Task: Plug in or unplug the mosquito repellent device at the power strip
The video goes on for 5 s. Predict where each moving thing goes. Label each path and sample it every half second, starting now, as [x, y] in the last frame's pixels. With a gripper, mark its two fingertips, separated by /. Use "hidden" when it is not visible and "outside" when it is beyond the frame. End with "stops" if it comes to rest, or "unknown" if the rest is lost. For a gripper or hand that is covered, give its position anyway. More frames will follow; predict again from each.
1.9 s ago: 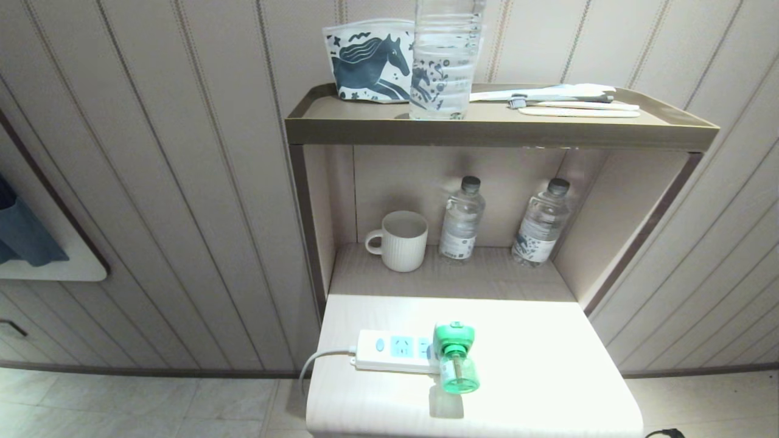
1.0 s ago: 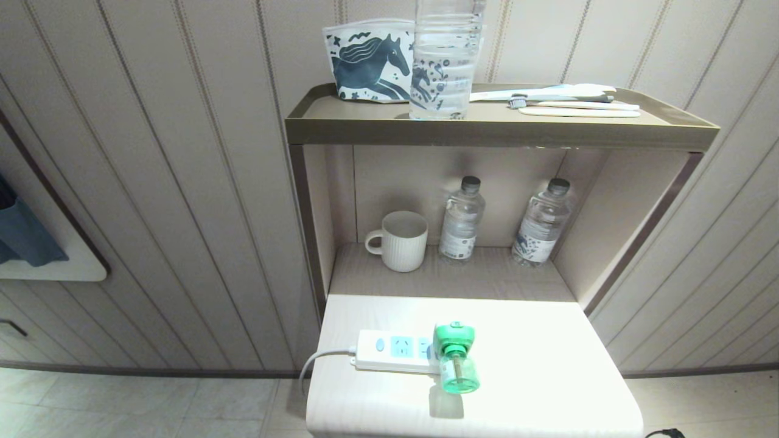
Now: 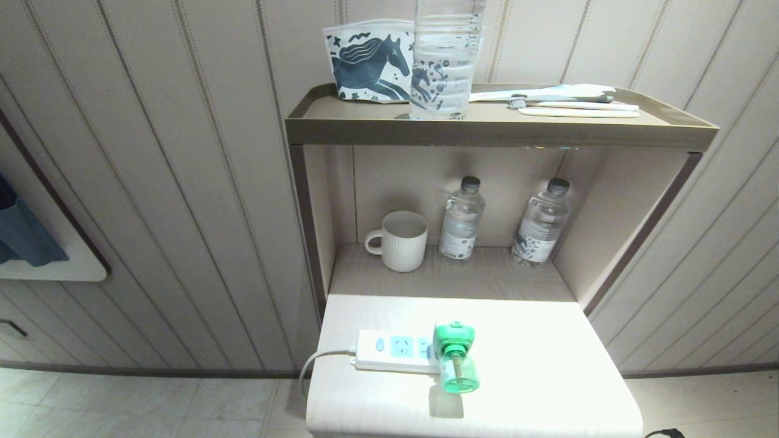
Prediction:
robot's left gripper: outside outside outside outside outside outside outside outside outside outside [214, 349]/[215, 349]
robot's right gripper: outside [639, 269]/[641, 268] [474, 328]/[501, 316] [436, 355]/[488, 329] [433, 366]/[493, 336] [424, 371]/[495, 353] [429, 361]/[501, 347] [445, 359]/[484, 351] [445, 359]/[481, 352] [440, 352]/[476, 346] [431, 345]/[467, 339]

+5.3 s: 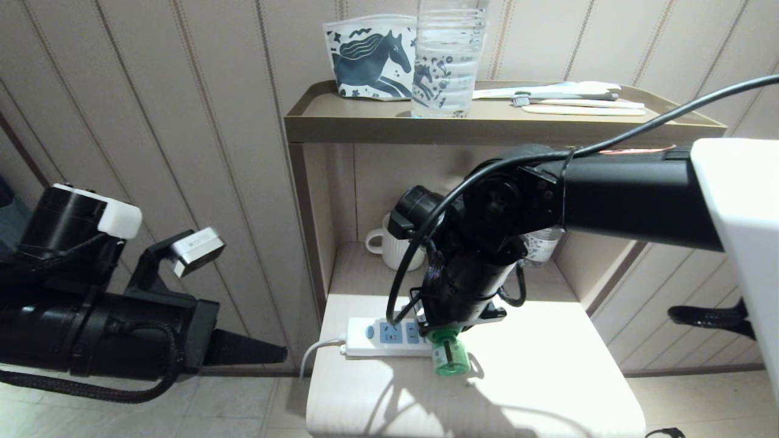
green mosquito repellent device: [446, 342] [441, 343] [441, 344] [440, 344] [440, 344] [439, 344] [442, 343] [445, 340] [446, 335] [450, 331] [479, 333]
robot's left gripper: [283, 355]/[284, 355] [320, 349]/[321, 349] [328, 329]/[329, 329] [331, 333]/[332, 333] [347, 345]/[348, 345] [353, 336]/[354, 336] [360, 348]/[361, 348] [368, 356]/[369, 356] [372, 357]/[373, 357] [373, 350]/[374, 350] [356, 314]/[357, 314]
robot's right gripper: [426, 342]/[461, 336] [420, 345]/[455, 338] [420, 347]/[455, 340] [420, 348]/[454, 340] [419, 348]/[453, 340] [419, 349]/[453, 341] [419, 346]/[453, 338] [422, 338]/[456, 330] [419, 337]/[453, 328] [424, 328]/[458, 319] [448, 309]/[484, 300]

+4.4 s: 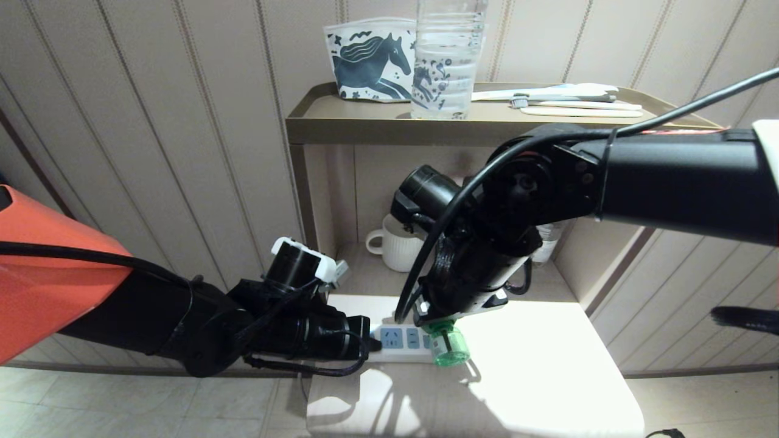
green mosquito repellent device: [444, 331] [473, 332] [502, 334] [542, 319] [587, 294] [623, 302] [626, 316] [584, 317] [574, 309] [552, 303] [525, 298]
robot's left gripper: [374, 356]/[375, 356] [365, 316]/[366, 316] [288, 340]/[289, 340] [132, 390]/[133, 390] outside outside outside stops
robot's right gripper: [422, 332]/[456, 323] [441, 308]/[478, 299] [472, 319]/[510, 309] [509, 315]/[550, 305] [557, 286]/[603, 279] [597, 294]/[646, 290] [595, 310]/[641, 303] [555, 307]/[598, 304] [548, 296]/[589, 298] [535, 300]/[574, 303] [502, 302]/[537, 303]

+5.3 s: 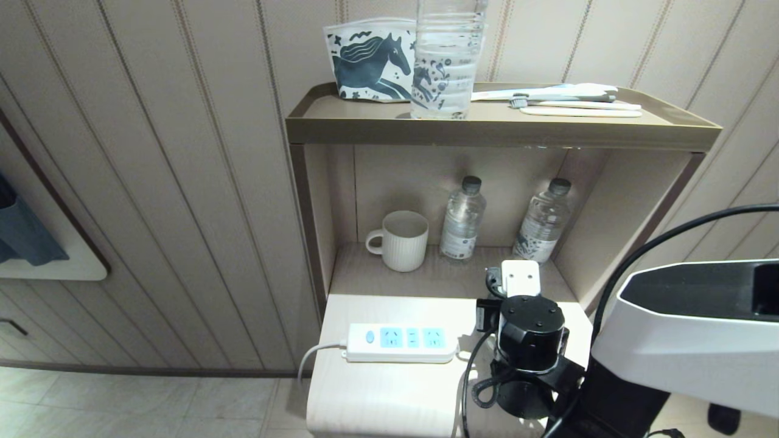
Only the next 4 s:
robot's right gripper: [495, 290]/[528, 292] [494, 290]/[527, 292] [487, 291]/[541, 292] [480, 304]/[545, 301] [535, 315]/[548, 313] [650, 274]/[654, 274] outside stops

